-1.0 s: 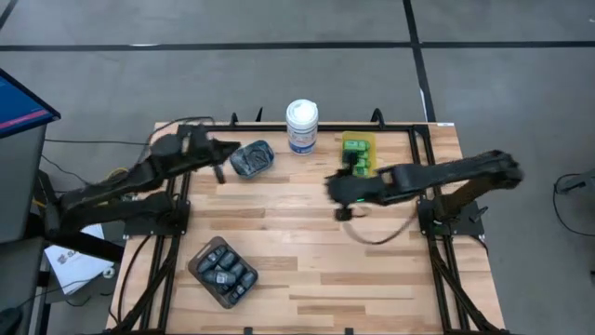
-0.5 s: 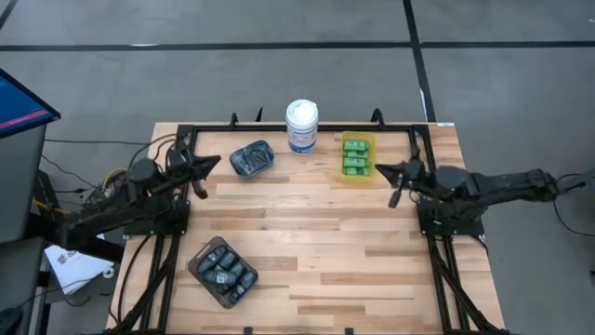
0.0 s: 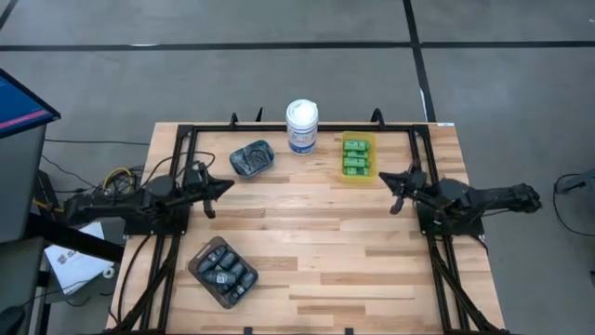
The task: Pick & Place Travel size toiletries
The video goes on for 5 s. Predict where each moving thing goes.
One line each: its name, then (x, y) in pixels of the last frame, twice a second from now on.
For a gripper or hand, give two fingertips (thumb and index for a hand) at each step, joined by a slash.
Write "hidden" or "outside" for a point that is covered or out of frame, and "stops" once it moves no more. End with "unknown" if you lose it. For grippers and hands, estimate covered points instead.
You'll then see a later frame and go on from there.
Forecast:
human hand: outside outside outside outside outside outside (0, 333)/(12, 321) (0, 330)/(12, 313) stops
robot's left gripper: (235, 182)/(235, 182) (233, 216)/(233, 216) (231, 228)/(231, 228) (234, 219)/(234, 220) (234, 219)/(234, 219) (230, 207)/(230, 207) stops

